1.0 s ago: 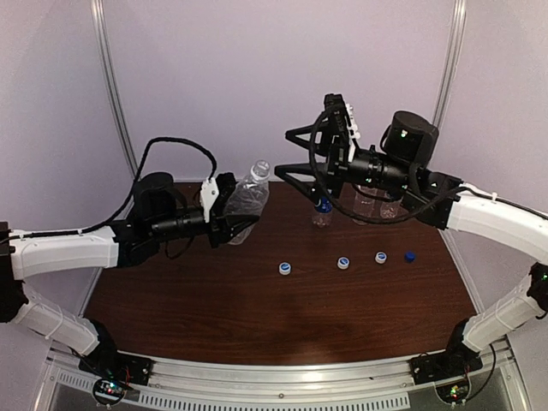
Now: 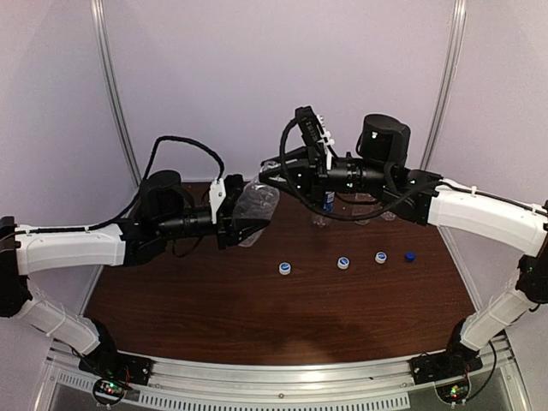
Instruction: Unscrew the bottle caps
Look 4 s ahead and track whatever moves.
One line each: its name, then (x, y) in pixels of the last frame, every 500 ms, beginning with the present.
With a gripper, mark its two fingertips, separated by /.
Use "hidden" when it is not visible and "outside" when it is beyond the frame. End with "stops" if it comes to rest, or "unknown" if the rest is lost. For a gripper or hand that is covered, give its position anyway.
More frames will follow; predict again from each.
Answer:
clear unlabeled plastic bottle: (255, 205) (269, 197) (278, 203) (278, 201) (280, 201) stops
left gripper: (250, 187)/(271, 223) (233, 162)/(260, 208) (221, 152)/(246, 192) (222, 154)/(245, 193) (223, 154)/(246, 194) (224, 156)/(247, 197) (222, 154)/(243, 195) (187, 178)/(201, 199) (144, 206)/(151, 205)
right gripper: (261, 164)/(259, 177) (265, 162)/(263, 168) (271, 170)/(268, 176) (271, 169)/(269, 175) (272, 170)/(270, 176) (267, 175)/(275, 187) (270, 138)/(283, 155) (340, 168)/(345, 187) (425, 214)/(417, 235)

